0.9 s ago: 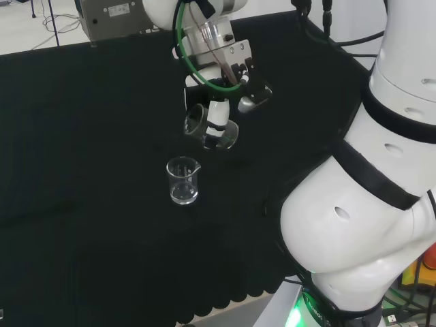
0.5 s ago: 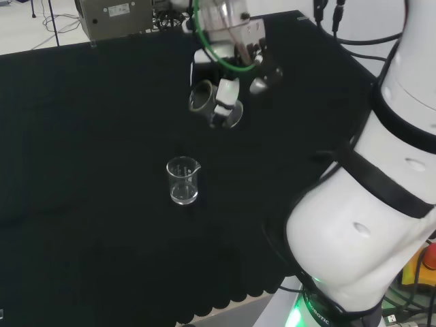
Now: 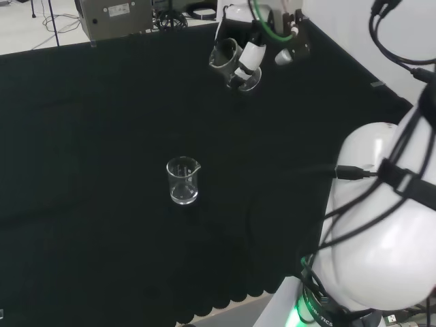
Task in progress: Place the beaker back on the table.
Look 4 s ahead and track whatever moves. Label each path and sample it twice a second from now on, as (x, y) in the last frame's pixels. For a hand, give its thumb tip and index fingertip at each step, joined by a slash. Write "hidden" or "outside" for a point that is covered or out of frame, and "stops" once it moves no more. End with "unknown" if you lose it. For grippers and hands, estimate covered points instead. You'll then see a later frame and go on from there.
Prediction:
clear glass beaker: (235, 65) (213, 101) (205, 115) (203, 118) (200, 121) (198, 122) (198, 122) (196, 122) (194, 121)
robot hand: (232, 84)/(215, 59) (210, 117)/(195, 92) (200, 131)/(189, 105) (197, 132)/(189, 106) (194, 132)/(187, 108) (192, 134)/(185, 109) (192, 134)/(185, 109) (194, 132)/(182, 104) (196, 131)/(178, 100)

